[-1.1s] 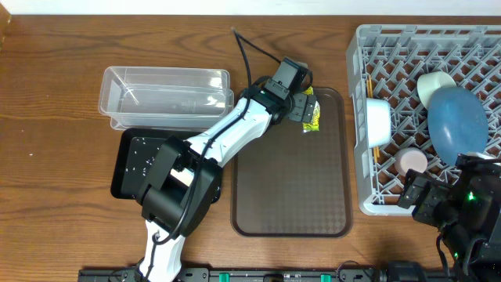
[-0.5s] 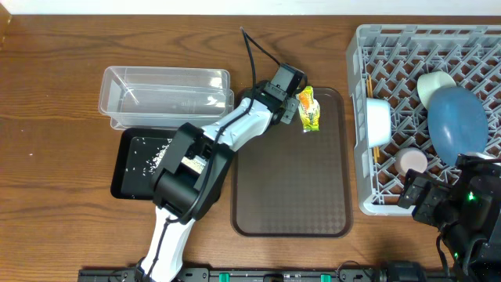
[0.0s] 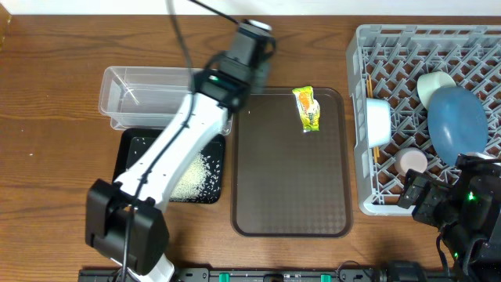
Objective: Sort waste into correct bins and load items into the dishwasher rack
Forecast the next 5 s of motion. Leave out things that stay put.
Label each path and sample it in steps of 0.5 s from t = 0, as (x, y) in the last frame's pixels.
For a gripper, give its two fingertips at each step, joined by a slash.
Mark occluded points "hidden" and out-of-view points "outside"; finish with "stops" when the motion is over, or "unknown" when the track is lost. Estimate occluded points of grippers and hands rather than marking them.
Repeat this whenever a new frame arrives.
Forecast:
yellow snack wrapper: (308, 109) (308, 109) (308, 109) (310, 111) (290, 99) (253, 75) (188, 104) (176, 100) stops
robot's left gripper: (242, 61)/(245, 61) (225, 68)/(251, 74) (294, 103)/(316, 112) (299, 119)/(312, 120) (305, 121)/(305, 121) (245, 81)/(246, 81) (165, 99)/(194, 92) (136, 118)/(178, 108) (112, 141)/(161, 129) (102, 162)/(144, 145) (119, 180)/(155, 165)

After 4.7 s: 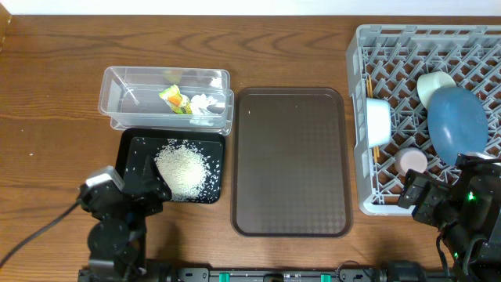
robot's left gripper: (112, 175)/(150, 159) (125, 178)/(160, 164) (131, 179)/(166, 165) (131, 179)/(166, 165) (131, 179)/(166, 165) (131, 178)/(166, 165) (131, 178)/(166, 165) (131, 178)/(166, 165) (131, 178)/(166, 165) (109, 173)/(143, 154) (110, 172)/(144, 153)
robot's right gripper: (409, 172)/(460, 189) (409, 172)/(460, 189) (409, 173)/(460, 189) (409, 173)/(460, 189) (412, 156)/(462, 173) (389, 157)/(430, 167) (376, 156)/(415, 163) stops

